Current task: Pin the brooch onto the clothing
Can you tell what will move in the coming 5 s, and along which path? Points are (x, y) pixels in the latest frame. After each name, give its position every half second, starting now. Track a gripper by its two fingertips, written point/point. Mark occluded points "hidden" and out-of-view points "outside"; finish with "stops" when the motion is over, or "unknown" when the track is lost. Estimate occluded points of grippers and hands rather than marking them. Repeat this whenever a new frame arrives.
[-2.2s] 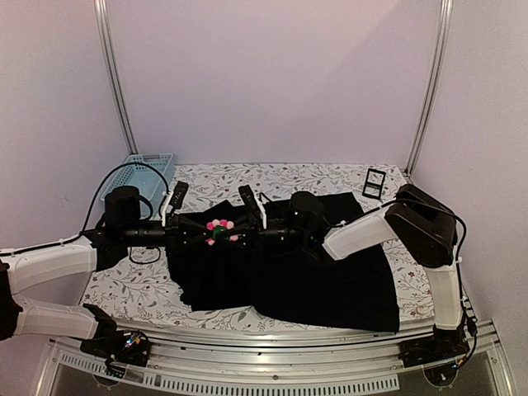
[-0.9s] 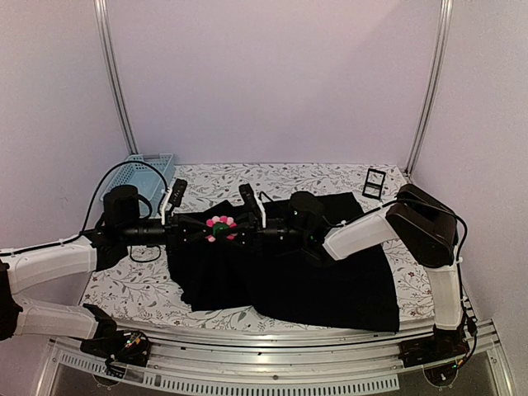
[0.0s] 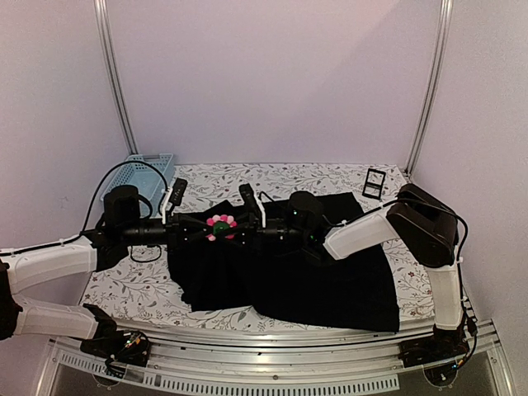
robot's left gripper: (213, 229)/(213, 229) (213, 229)/(213, 230) (213, 228)/(213, 229) (214, 229)/(214, 229) (214, 229)/(214, 229) (214, 230)/(214, 230) (216, 230)/(216, 230) (217, 231)/(217, 231) (218, 230)/(221, 239) (221, 236)/(222, 247) (224, 236)/(225, 242)
robot's right gripper: (218, 235)/(219, 229) (218, 235)/(218, 232) (218, 234)/(219, 231) (220, 234)/(222, 229) (220, 234)/(222, 227) (221, 235)/(223, 227) (220, 235)/(223, 226) (222, 233)/(223, 230) (224, 229)/(225, 227) (225, 229)/(225, 227) (224, 225)/(224, 223)

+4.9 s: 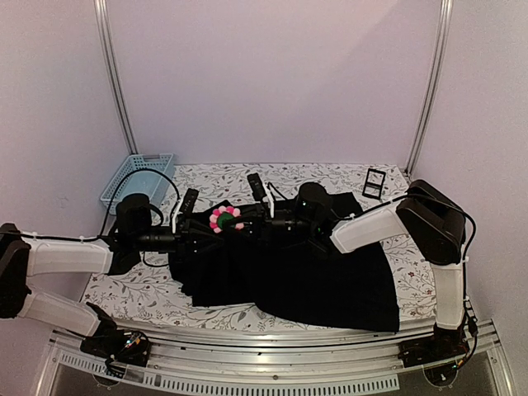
robot's right gripper: (224, 225)/(224, 223) (223, 223)/(223, 221) (223, 224)/(223, 222) (223, 226)/(223, 223) (225, 231)/(224, 221) (226, 227)/(225, 215) (227, 225)/(227, 218) (233, 227)/(234, 219) (234, 222)/(234, 221) (235, 226)/(235, 218) (230, 229)/(230, 224)

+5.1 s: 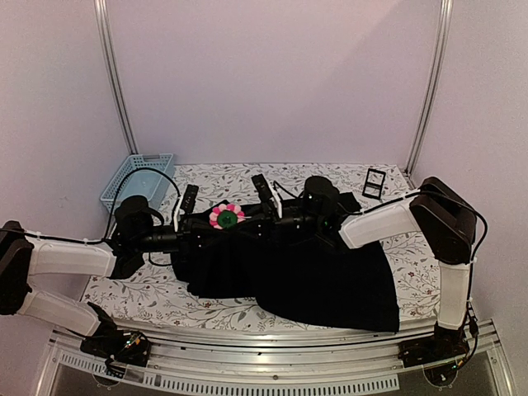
pink flower brooch: (227, 218) (227, 217) (227, 215) (227, 214) (227, 212) (226, 211) (225, 210) (224, 209) (224, 207) stops
robot's left gripper: (228, 234)/(228, 235) (228, 234)/(228, 235) (228, 231)/(228, 233) (227, 229)/(227, 230) (226, 226)/(226, 227) (226, 225)/(226, 225) stops
robot's right gripper: (231, 230)/(231, 225) (234, 227)/(234, 223) (233, 226)/(233, 226) (233, 226)/(233, 226) (240, 244)/(241, 234) (239, 233)/(239, 220) (230, 227)/(229, 213) (227, 224)/(226, 218) (226, 224)/(225, 218) (225, 222)/(224, 217) (224, 219)/(224, 218)

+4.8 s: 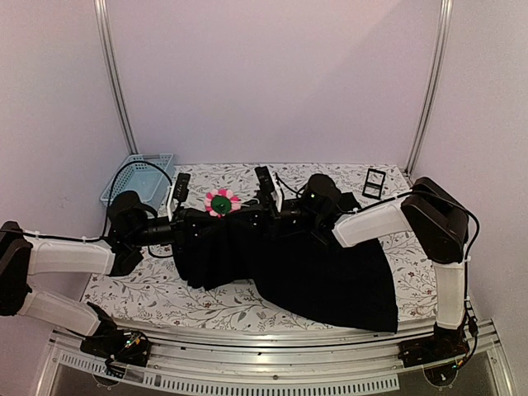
pink flower brooch: (222, 204) (218, 210) (218, 209) (219, 207) (220, 205) (221, 205) (220, 213) (220, 217) (222, 222) (224, 229) (225, 237)
robot's left gripper: (225, 222)/(225, 222) (222, 219)/(221, 230) (212, 211)/(213, 228) (216, 215)/(218, 223) (218, 215)/(218, 216) (219, 216)/(219, 217) (212, 226)/(217, 243) (218, 246)/(220, 261) (218, 242)/(218, 242) (214, 241)/(217, 248) (205, 240)/(210, 265)
robot's right gripper: (225, 218)/(224, 217) (222, 224)/(222, 223) (222, 223)/(222, 222) (222, 223)/(222, 222) (223, 220)/(223, 220) (223, 219)/(223, 219) (223, 230)/(223, 230) (225, 229)/(225, 229) (227, 236)/(227, 236) (230, 245)/(230, 245) (230, 253)/(231, 253)

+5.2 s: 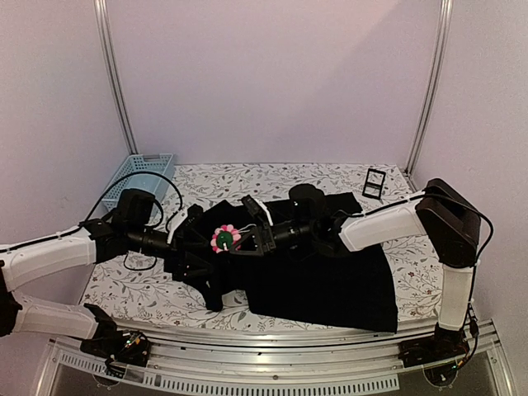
pink flower brooch: (225, 239) (225, 237) (224, 236) (224, 236) (224, 236) (225, 238) (226, 241) (232, 252) (234, 250) (233, 246) (233, 245)
robot's left gripper: (209, 244)/(213, 269) (220, 241)/(225, 262) (225, 246)/(225, 249) (224, 247)/(224, 249) (224, 249)/(225, 250) (225, 250)/(226, 250) (225, 250)/(226, 251) (219, 253)/(221, 269) (214, 252)/(215, 266) (225, 268)/(225, 279) (231, 259)/(232, 264)
robot's right gripper: (230, 252)/(230, 252) (229, 251)/(229, 251) (229, 250)/(229, 250) (232, 250)/(234, 252) (238, 227)/(242, 226) (230, 232)/(230, 232) (230, 236)/(230, 235) (238, 244)/(238, 244) (241, 244)/(241, 244) (241, 241)/(241, 242) (240, 239)/(240, 240)

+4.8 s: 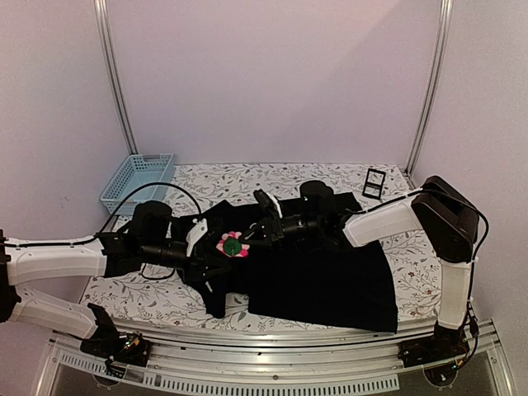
pink flower brooch: (233, 245) (233, 245) (236, 246) (236, 248) (236, 249) (236, 250) (237, 249) (238, 249) (238, 249) (239, 253) (240, 257)
robot's left gripper: (230, 260)/(231, 268) (230, 257)/(230, 257) (228, 254)/(228, 255) (219, 245)/(228, 255) (213, 249)/(215, 272) (226, 262)/(227, 277) (229, 263)/(229, 263) (228, 259)/(228, 259) (227, 261)/(227, 261) (230, 263)/(230, 263) (231, 266)/(231, 266)
robot's right gripper: (240, 240)/(241, 240) (241, 242)/(242, 242) (243, 244)/(243, 244) (243, 243)/(243, 244) (243, 244)/(243, 245) (243, 245)/(243, 245) (244, 244)/(244, 244) (244, 243)/(244, 243) (245, 247)/(245, 247) (245, 250)/(245, 251) (247, 257)/(248, 259)

